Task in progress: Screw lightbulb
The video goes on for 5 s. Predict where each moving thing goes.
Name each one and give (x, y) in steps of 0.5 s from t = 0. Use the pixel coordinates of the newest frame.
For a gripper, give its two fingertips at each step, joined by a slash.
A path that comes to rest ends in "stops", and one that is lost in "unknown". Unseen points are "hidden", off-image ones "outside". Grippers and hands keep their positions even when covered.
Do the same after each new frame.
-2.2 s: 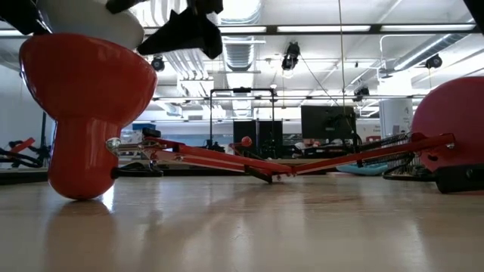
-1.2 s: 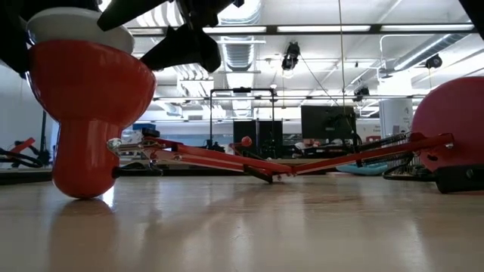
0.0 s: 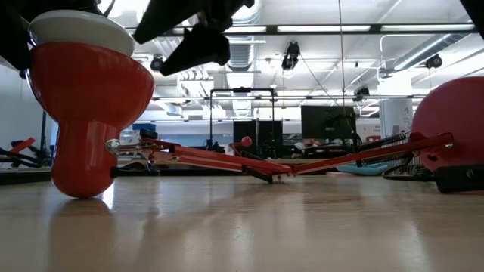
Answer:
white lightbulb: (82, 54) (82, 54) (82, 54) (82, 55) (84, 56) (85, 59) (87, 62) (89, 66) (93, 68) (97, 71) (99, 73)
robot's left gripper: (72, 100)/(33, 77) (72, 100)/(34, 77) (71, 100)/(34, 76) (70, 100)/(34, 75) (67, 98)/(39, 69) (63, 92)/(46, 58) (58, 97)/(45, 68) (58, 94)/(46, 67) (69, 95)/(52, 75) (71, 95)/(56, 77) (76, 95)/(61, 83)
robot's right gripper: (144, 42)/(165, 72) (152, 69)/(173, 88) (157, 82)/(172, 94) (162, 89)/(171, 95) (141, 86)/(143, 87) (134, 80)/(135, 81) (126, 85)/(127, 86) (128, 87)/(129, 88) (128, 87)/(130, 88) stops

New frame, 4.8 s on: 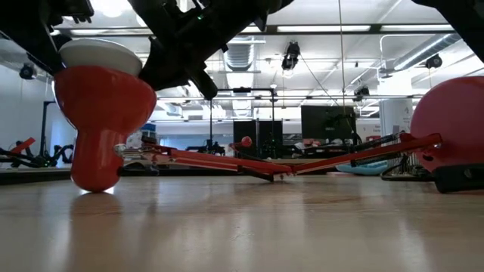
robot's left gripper: (78, 93)/(64, 79) (77, 89)/(62, 74) (78, 90)/(64, 79) (72, 91)/(57, 82) (68, 88)/(65, 85) (75, 95)/(73, 93) (80, 99)/(78, 97) (80, 99)/(79, 98) (79, 99)/(78, 98) (79, 99)/(78, 98) (79, 93)/(78, 92)
robot's right gripper: (131, 89)/(133, 90) (132, 90)/(133, 91) (143, 99)/(144, 100) (146, 100)/(147, 101) (148, 97)/(149, 97) (148, 88)/(149, 89) (148, 86)/(149, 87) (147, 35)/(149, 37) outside (80, 8)/(99, 32) (95, 49)/(113, 66)

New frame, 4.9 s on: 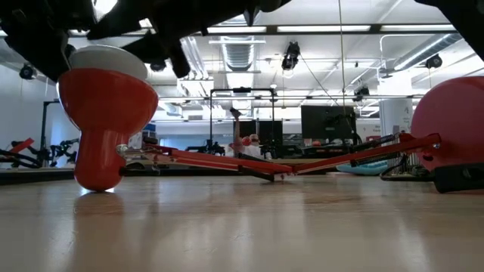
white lightbulb: (106, 76) (109, 79) (93, 69) (83, 63) (81, 60) (79, 57) (77, 55) (79, 57) (81, 60) (81, 60) (85, 60)
red desk lamp: (254, 142) (251, 141) (241, 139) (234, 137) (233, 136) (233, 136) (232, 136) (229, 137) (226, 138) (225, 138) (234, 139)
robot's left gripper: (78, 98)/(77, 97) (73, 90)/(72, 89) (50, 58)/(47, 55) outside (22, 45)/(8, 37) (27, 73)/(1, 65) (24, 72)/(15, 69) (34, 75)/(25, 72) (33, 55)/(7, 48) outside (40, 103)/(23, 95)
robot's right gripper: (91, 43)/(109, 62) (92, 46)/(110, 65) (74, 27)/(93, 51) (64, 14)/(85, 41) (66, 15)/(86, 42) (57, 2)/(78, 33) outside/(76, 30) outside/(73, 26) (60, 8)/(82, 37) stops

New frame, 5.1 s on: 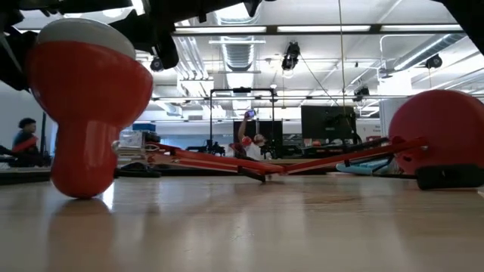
robot's left gripper: (48, 101)/(32, 95) (49, 75)/(33, 65) (58, 64)/(44, 52) (47, 75)/(24, 53) (65, 88)/(44, 66) (79, 79)/(54, 57) (74, 80)/(46, 56) (70, 81)/(44, 55) (60, 82)/(33, 57) (41, 72)/(40, 71) (58, 75)/(58, 75)
robot's right gripper: (59, 7)/(81, 36) (65, 15)/(86, 42) (65, 14)/(87, 42) (65, 14)/(86, 42) (67, 9)/(88, 37) outside/(93, 21) (153, 42)/(166, 59) (157, 76)/(173, 91) (161, 92)/(163, 93) (155, 97)/(155, 97) (145, 81)/(145, 81)

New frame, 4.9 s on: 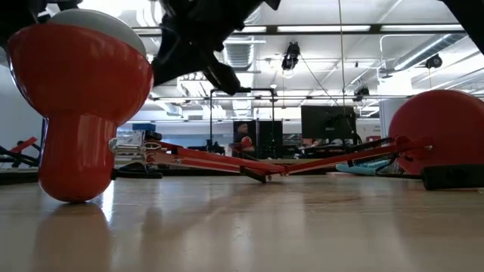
white lightbulb: (93, 57) (96, 58) (92, 57) (87, 56) (84, 55) (82, 55) (83, 57) (89, 64) (89, 65) (72, 57) (68, 54)
robot's left gripper: (55, 72)/(55, 72) (75, 89)/(75, 89) (63, 96)/(63, 96) outside (18, 33)/(18, 33) (40, 65)/(40, 65) (73, 95)/(73, 95) (32, 58)/(32, 58) (35, 56)/(35, 56) (26, 72)/(26, 72) (27, 67)/(27, 67)
robot's right gripper: (148, 87)/(148, 87) (148, 79)/(148, 79) (152, 63)/(152, 63) (156, 73)/(156, 73) (130, 86)/(130, 86) (128, 75)/(128, 75) (144, 65)/(144, 65) (155, 79)/(155, 79) (136, 74)/(136, 74) (129, 56)/(129, 56) (152, 60)/(152, 60)

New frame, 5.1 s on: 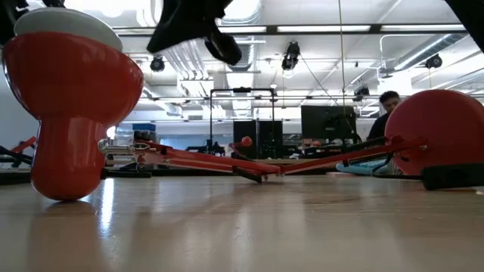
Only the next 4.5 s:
white lightbulb: (68, 54) (68, 54) (75, 57) (83, 59) (78, 57) (78, 57) (78, 57) (75, 55) (75, 57) (79, 58)
robot's left gripper: (24, 61)/(24, 61) (9, 50)/(9, 50) (15, 55)/(15, 55) (40, 64)/(40, 64) (66, 84)/(66, 84) (32, 58)/(32, 58) outside (2, 38)/(2, 38) (52, 84)/(52, 84) (27, 57)/(27, 57)
robot's right gripper: (150, 52)/(150, 52) (161, 81)/(161, 81) (130, 74)/(130, 74) (128, 71)/(128, 71) (131, 48)/(131, 48) (141, 60)/(141, 60) (136, 74)/(136, 74) (133, 73)/(133, 73) (131, 57)/(131, 57) (147, 67)/(147, 67)

